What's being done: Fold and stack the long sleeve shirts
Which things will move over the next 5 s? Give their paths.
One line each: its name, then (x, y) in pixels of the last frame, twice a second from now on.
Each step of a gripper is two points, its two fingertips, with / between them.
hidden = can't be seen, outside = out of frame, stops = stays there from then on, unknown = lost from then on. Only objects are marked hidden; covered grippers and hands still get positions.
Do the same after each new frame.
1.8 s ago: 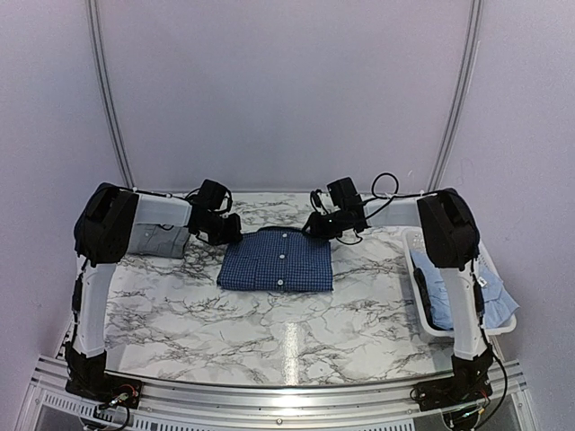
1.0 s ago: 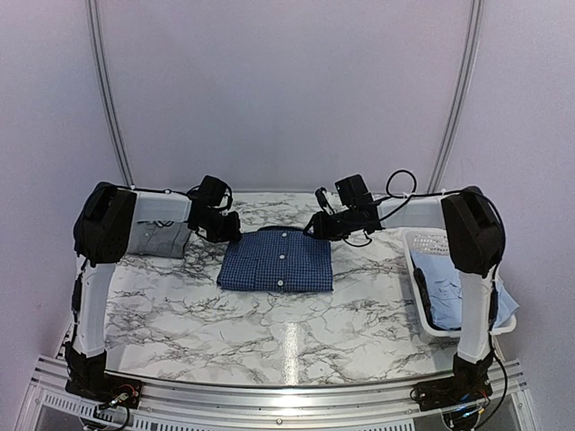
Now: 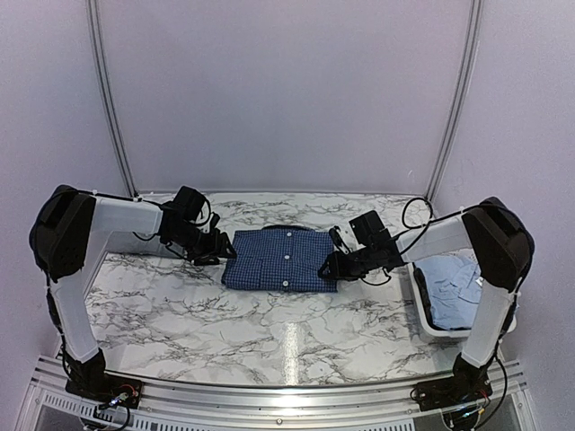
dark blue checked shirt: (281, 260) (283, 261) (286, 262) (263, 265) (242, 260) (217, 244) (211, 213) (250, 224) (259, 227) stops
robot's left gripper: (218, 262)/(235, 256) (223, 269)/(238, 264) (242, 270)/(244, 270) (218, 270)/(218, 270) (194, 259)/(194, 259) (176, 232)/(176, 232) (241, 169)/(250, 170) (290, 223)/(318, 226) (204, 192)/(229, 186) (213, 215)/(230, 208) (228, 220)/(234, 217)
robot's right gripper: (319, 273)/(329, 274) (322, 276)/(332, 276) (324, 275)/(334, 275) (324, 280)/(335, 279) (309, 281)/(319, 280) (302, 276)/(312, 275) (310, 259)/(321, 258) (338, 251)/(350, 250) (306, 243)/(318, 243) (294, 245)/(305, 245) (297, 242)/(299, 242)

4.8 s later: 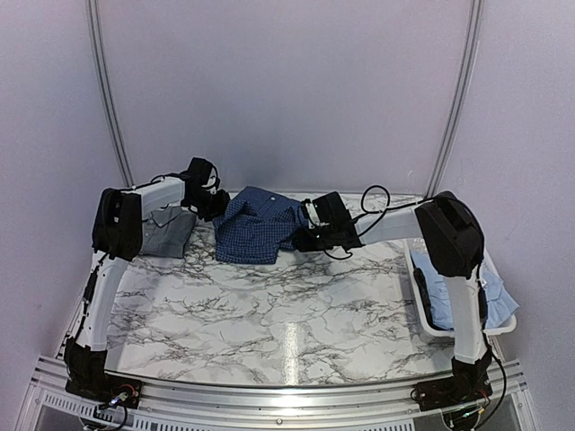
dark blue checked shirt: (258, 225) (262, 236) (266, 258) (270, 279) (271, 288) (271, 288) (273, 288) (271, 277) (271, 270) stops
robot's left gripper: (223, 217)/(235, 213) (228, 235)/(231, 234) (223, 285)/(230, 282) (210, 279)/(239, 269) (198, 279)/(224, 272) (217, 330)/(235, 334) (237, 335)/(245, 337) (250, 294)/(250, 294) (239, 246)/(257, 239) (224, 230)/(246, 218) (215, 231)/(236, 222)
robot's right gripper: (294, 242)/(303, 242) (305, 250)/(305, 250) (321, 291)/(321, 291) (322, 293)/(331, 291) (304, 323)/(315, 318) (299, 326)/(310, 321) (300, 327)/(307, 325) (295, 299)/(295, 299) (295, 252)/(305, 252) (302, 227)/(319, 228) (311, 242)/(326, 243)

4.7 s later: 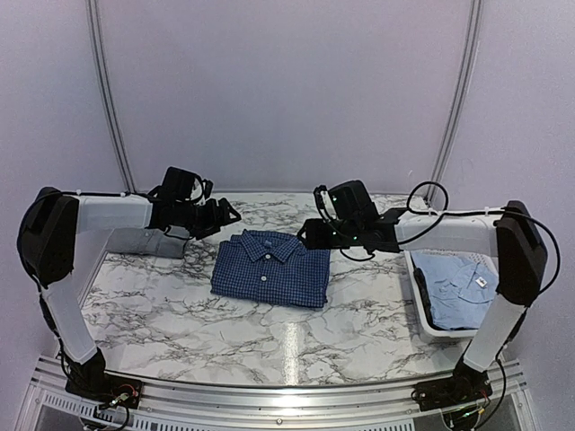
dark blue checked shirt: (271, 269) (271, 269) (273, 278) (276, 285) (277, 286) (277, 286) (277, 286) (277, 286) (281, 284) stops
robot's left gripper: (220, 229)/(240, 218) (216, 243)/(239, 234) (226, 272)/(248, 260) (209, 279)/(234, 265) (216, 265)/(230, 258) (210, 271)/(226, 266) (217, 270)/(229, 266) (221, 270)/(221, 270) (234, 255)/(234, 255) (231, 264)/(231, 264) (229, 260)/(233, 259)
robot's right gripper: (300, 235)/(316, 235) (314, 251)/(329, 251) (308, 263)/(320, 263) (315, 263)/(329, 261) (311, 256)/(324, 253) (315, 259)/(322, 257) (319, 258)/(319, 258) (319, 258)/(319, 258) (327, 247)/(327, 247) (330, 263)/(333, 262) (311, 239)/(324, 237)

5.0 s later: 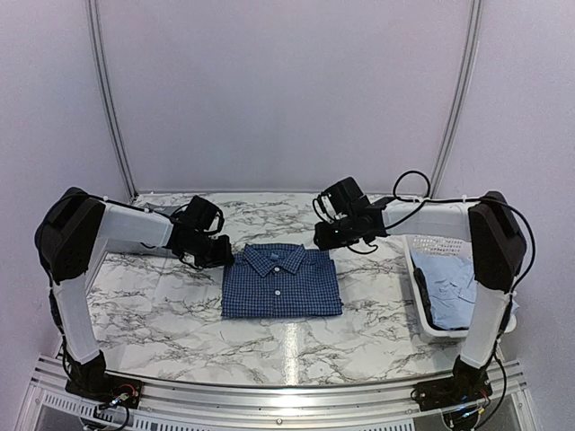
dark blue checked shirt: (281, 282) (281, 282) (282, 280) (283, 279) (286, 279) (292, 278) (304, 276) (318, 276) stops
gray folded shirt: (154, 232) (154, 232) (154, 232) (154, 232) (154, 232) (154, 232) (154, 232) (154, 232) (159, 235) (172, 253) (185, 271)
robot's left gripper: (229, 261)/(233, 260) (230, 258)/(233, 257) (230, 259)/(234, 258) (225, 255)/(239, 252) (197, 229)/(224, 222) (169, 239)/(195, 229) (172, 243)/(198, 236) (163, 235)/(189, 224) (169, 246)/(195, 234) (193, 275)/(221, 263) (202, 273)/(232, 261)
robot's right gripper: (315, 242)/(328, 239) (293, 251)/(306, 248) (299, 244)/(299, 244) (294, 242)/(310, 239) (252, 255)/(279, 245) (246, 291)/(274, 275) (267, 287)/(296, 273) (281, 284)/(310, 271) (281, 286)/(310, 272) (284, 282)/(314, 270) (298, 260)/(330, 251)

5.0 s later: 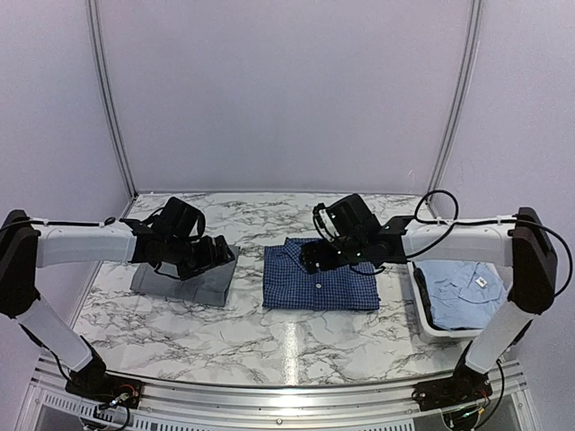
dark blue checked shirt: (320, 276) (320, 276) (320, 276) (321, 275) (318, 273) (299, 261) (231, 253) (189, 257) (181, 267) stops
robot's left gripper: (205, 270)/(234, 259) (247, 275)/(274, 269) (260, 282)/(277, 280) (270, 279)/(277, 278) (274, 273)/(274, 273) (259, 250)/(259, 250) (186, 233)/(186, 233) (144, 243)/(144, 243) (140, 257)/(146, 254) (129, 247)/(159, 235) (197, 254)/(230, 245)
robot's right gripper: (301, 258)/(334, 251) (350, 260)/(379, 259) (360, 272)/(380, 273) (359, 274)/(371, 274) (360, 272)/(360, 272) (338, 253)/(338, 253) (268, 241)/(268, 241) (219, 254)/(219, 254) (215, 266)/(221, 267) (235, 264)/(264, 266) (273, 246)/(303, 248)

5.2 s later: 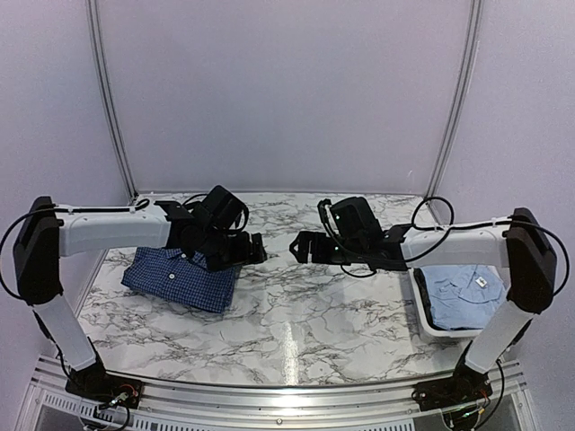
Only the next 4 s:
dark blue checked shirt: (181, 270) (176, 269) (161, 267) (137, 266) (130, 267) stops
robot's left gripper: (231, 264)/(265, 257) (238, 276)/(269, 269) (213, 267)/(242, 258) (182, 268)/(210, 256) (178, 267)/(206, 256) (192, 248)/(221, 240) (225, 225)/(257, 221) (216, 201)/(248, 198) (214, 200)/(246, 197)
robot's right gripper: (292, 247)/(322, 249) (304, 247)/(335, 250) (305, 250)/(337, 253) (305, 253)/(336, 255) (305, 253)/(336, 255) (307, 254)/(339, 254) (331, 215)/(365, 216) (356, 195)/(391, 199) (366, 199)/(402, 204)

